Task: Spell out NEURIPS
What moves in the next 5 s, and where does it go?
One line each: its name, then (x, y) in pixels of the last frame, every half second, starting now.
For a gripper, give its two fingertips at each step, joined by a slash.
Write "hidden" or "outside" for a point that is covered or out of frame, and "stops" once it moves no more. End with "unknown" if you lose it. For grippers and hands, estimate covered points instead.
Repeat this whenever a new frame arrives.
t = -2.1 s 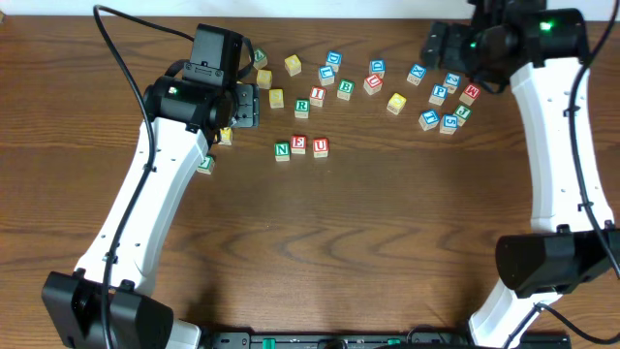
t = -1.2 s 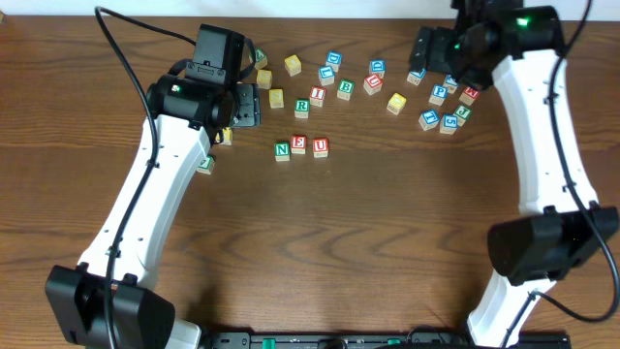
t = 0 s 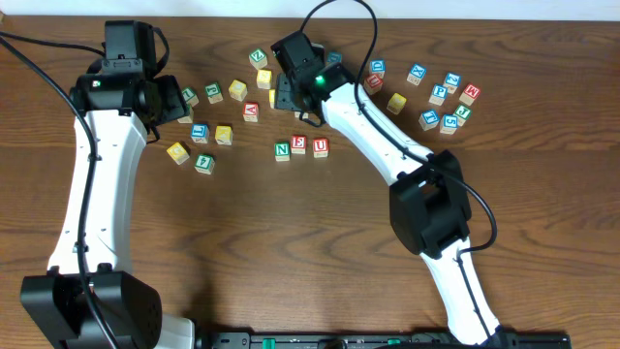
green R block: (301, 108) hidden hidden hidden hidden hidden hidden (341, 150) stops
robot's right gripper: (283, 94)/(308, 98) (287, 104)/(310, 107) (291, 108)/(308, 110) (298, 109)/(308, 110) (311, 99)/(322, 99) (337, 117)/(347, 116) (335, 137)/(351, 136) (335, 141)/(351, 140) (344, 137)/(356, 135) (338, 149)/(338, 149) (333, 145)/(333, 145)

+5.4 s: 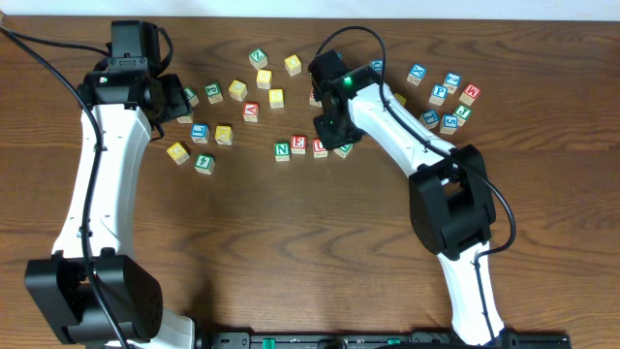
robot's right gripper: (338, 140)/(339, 139) (356, 131)/(359, 130) (357, 143)/(359, 143) (351, 150)/(352, 149) (357, 143)/(360, 142) (411, 87)/(429, 89) (424, 80)/(444, 85) (413, 74)/(435, 81) (343, 51)/(369, 57) (304, 83)/(327, 87) (306, 86)/(327, 89)

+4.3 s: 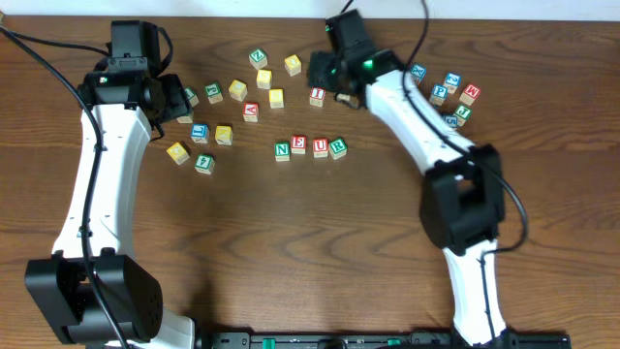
red I block: (317, 96) hidden hidden hidden hidden hidden hidden (358, 137) (353, 140) stops
robot's right gripper: (309, 72)/(333, 77) (304, 85)/(326, 89) (307, 86)/(327, 89) (312, 91)/(326, 93) (315, 93)/(325, 95) (322, 90)/(331, 91) (356, 104)/(365, 104) (352, 133)/(361, 132) (347, 138)/(360, 137) (344, 139)/(362, 137) (348, 141)/(369, 139)

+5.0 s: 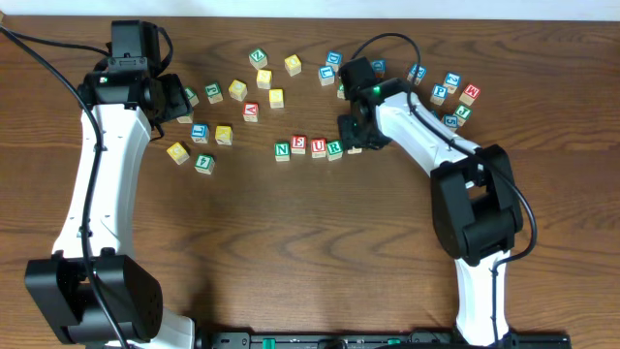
blue P block: (438, 94) (438, 94) (438, 94) hidden (438, 94) (438, 94) hidden hidden hidden (445, 110) (445, 110)
robot's right gripper: (348, 141)/(369, 139) (356, 142)/(372, 140) (355, 136)/(373, 135) (401, 79)/(421, 84) (428, 73)/(451, 81) (434, 70)/(460, 79) (427, 90)/(450, 98) (433, 94)/(449, 98) (437, 97)/(447, 99) (438, 96)/(450, 98) (426, 93)/(440, 96)

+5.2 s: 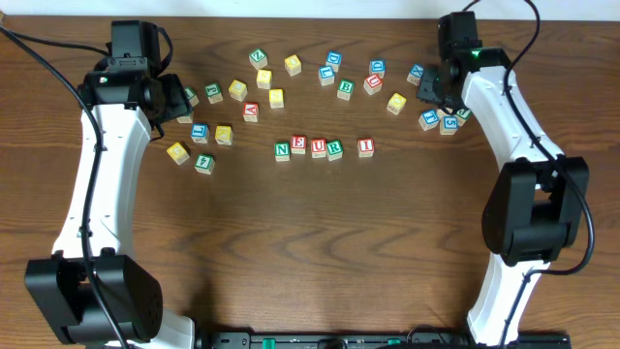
blue P block: (445, 110) (445, 110) (445, 110) (444, 110) (443, 111) (444, 110) (445, 110) (443, 111) (447, 108) (421, 127) (409, 145)
robot's right gripper: (432, 92)/(448, 96) (445, 97)/(464, 104) (440, 95)/(459, 102) (440, 104)/(459, 109) (438, 107)/(466, 114) (439, 95)/(466, 102) (439, 95)/(460, 101) (441, 107)/(453, 111) (445, 103)/(454, 105) (414, 106)/(423, 109) (405, 141)/(413, 145)

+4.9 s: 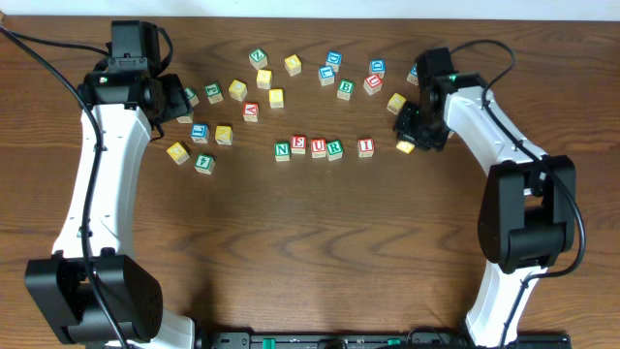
blue P block: (406, 143) (419, 151) (422, 148) stops
robot's right gripper: (403, 138)/(411, 142) (417, 141)/(430, 149) (417, 146)/(429, 151) (439, 130)/(439, 130) (424, 132)/(424, 132) (417, 140)/(417, 140) (416, 141)/(416, 141) (406, 151)/(406, 151) (427, 144)/(427, 144) stops

